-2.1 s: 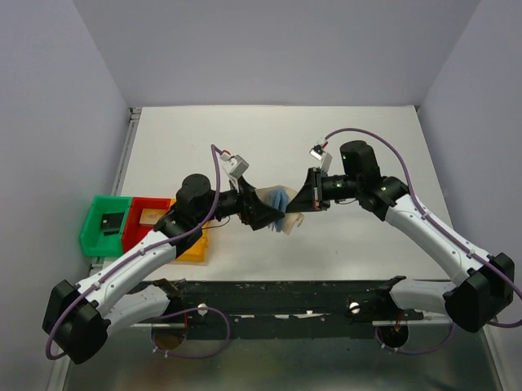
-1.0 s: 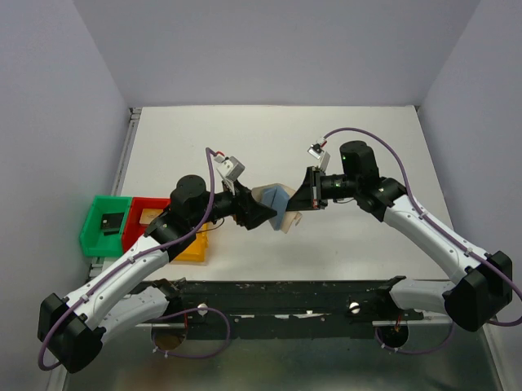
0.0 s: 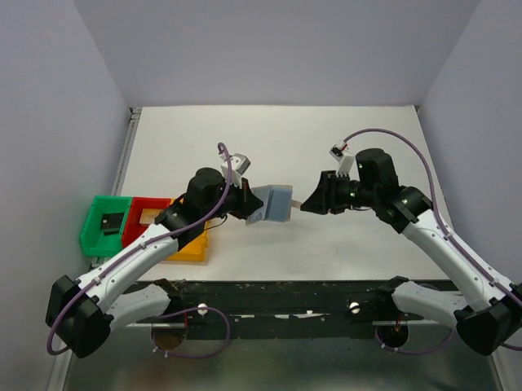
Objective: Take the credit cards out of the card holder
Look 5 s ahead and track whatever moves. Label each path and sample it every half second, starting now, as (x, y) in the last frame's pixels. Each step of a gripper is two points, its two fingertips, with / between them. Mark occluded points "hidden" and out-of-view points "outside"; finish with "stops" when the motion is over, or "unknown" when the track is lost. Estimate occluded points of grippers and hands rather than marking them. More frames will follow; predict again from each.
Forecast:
beige card holder with blue sleeves: (270, 204) (278, 206) (287, 218) (283, 224) (281, 226) stops
silver credit card: (258, 204) (271, 206) (278, 216) (274, 222) (272, 225) stops
robot's left gripper: (264, 203)/(264, 203) (275, 204)/(275, 204) (283, 214)/(283, 214) (278, 220)/(278, 220) (264, 217)/(276, 218) (243, 205)/(261, 205) (244, 201)/(260, 197) (265, 211)/(265, 211) (263, 218)/(263, 218) (261, 221)/(261, 221) (261, 222)/(261, 222)
robot's right gripper: (301, 207)/(309, 206) (296, 214)/(301, 213) (287, 221)/(291, 221) (288, 228)/(291, 228) (289, 231)/(292, 231) (296, 221)/(300, 220) (290, 204)/(311, 198) (286, 215)/(293, 215) (276, 219)/(283, 219) (275, 224)/(281, 225) (274, 226)/(279, 227)

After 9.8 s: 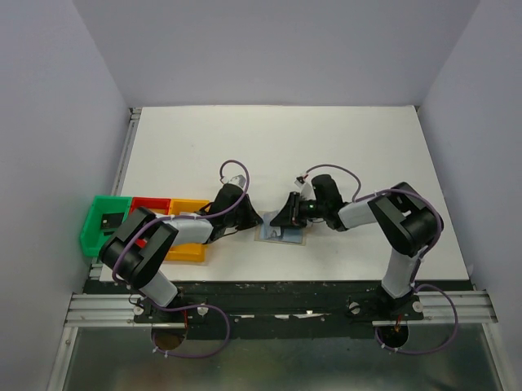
silver credit card: (273, 225) (275, 225) (276, 225) (279, 225) (281, 226) (283, 224) (292, 219) (301, 205) (295, 217) (289, 229) (287, 231)
robot's left gripper: (263, 220)/(263, 220) (264, 220)/(264, 220) (263, 220)/(263, 220) (263, 220)/(263, 220) (263, 220)/(263, 220) (262, 221)/(262, 221) (260, 222)/(260, 222) (257, 202)/(276, 198) (262, 198)/(276, 202) (271, 197)/(273, 206) (275, 210)/(275, 218)
robot's right gripper: (270, 224)/(273, 225) (268, 224)/(270, 225) (270, 223)/(272, 224) (274, 225)/(276, 226) (277, 225)/(278, 226) (280, 225)/(280, 225) (290, 221)/(290, 221) (301, 206)/(301, 206) (290, 220)/(290, 220) (288, 234)/(288, 234) (285, 237)/(285, 237)

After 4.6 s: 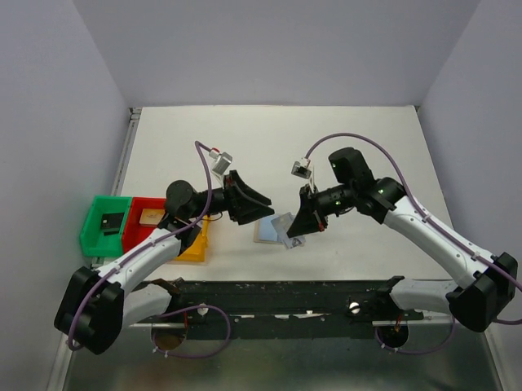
silver credit card: (288, 231) (287, 231) (286, 231) (271, 198) (247, 149) (240, 146) (233, 144) (231, 145) stops
robot's left gripper: (272, 199)/(274, 208) (275, 211)/(275, 218) (278, 222)/(278, 222) (267, 195)/(267, 195) (238, 136)/(238, 136) (228, 132)/(228, 132) (223, 137)/(223, 137) (218, 140)/(221, 136) (204, 147)/(211, 138) (201, 144)/(214, 133) (224, 184)/(246, 177)
robot's right gripper: (288, 234)/(288, 234) (285, 237)/(285, 237) (284, 237)/(284, 237) (292, 215)/(299, 208) (295, 210)/(304, 205) (286, 214)/(294, 210) (283, 218)/(291, 214) (283, 218)/(291, 215) (284, 217)/(292, 213) (295, 212)/(310, 209) (306, 222)/(328, 222)

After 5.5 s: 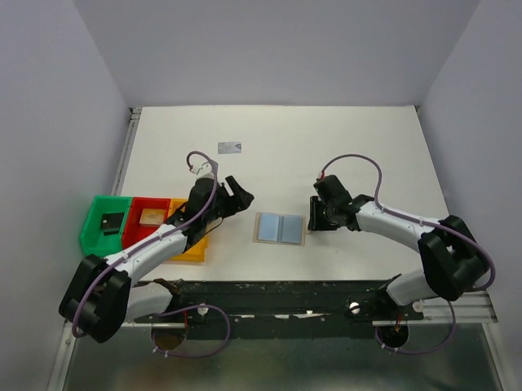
robot's left gripper: (237, 202)/(253, 196) (256, 206)/(270, 204) (267, 213)/(279, 213) (275, 217)/(287, 219) (275, 222)/(289, 224) (275, 222)/(289, 225) (272, 221)/(286, 224) (264, 216)/(278, 218) (252, 208)/(267, 208) (273, 216)/(288, 219) (274, 217)/(289, 221)
robot's right gripper: (309, 227)/(317, 227) (308, 226)/(308, 226) (302, 225)/(302, 225) (299, 222)/(299, 222) stops

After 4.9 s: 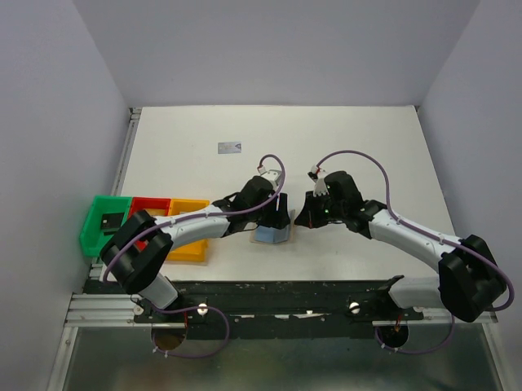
robot's left gripper: (275, 217)/(290, 221) (272, 217)/(286, 220) (272, 221)/(286, 224) (272, 221)/(287, 225) (273, 220)/(289, 224) (274, 219)/(290, 224) (274, 220)/(290, 225) (269, 220)/(284, 223) (250, 217)/(265, 219) (268, 217)/(287, 223) (271, 221)/(289, 228)

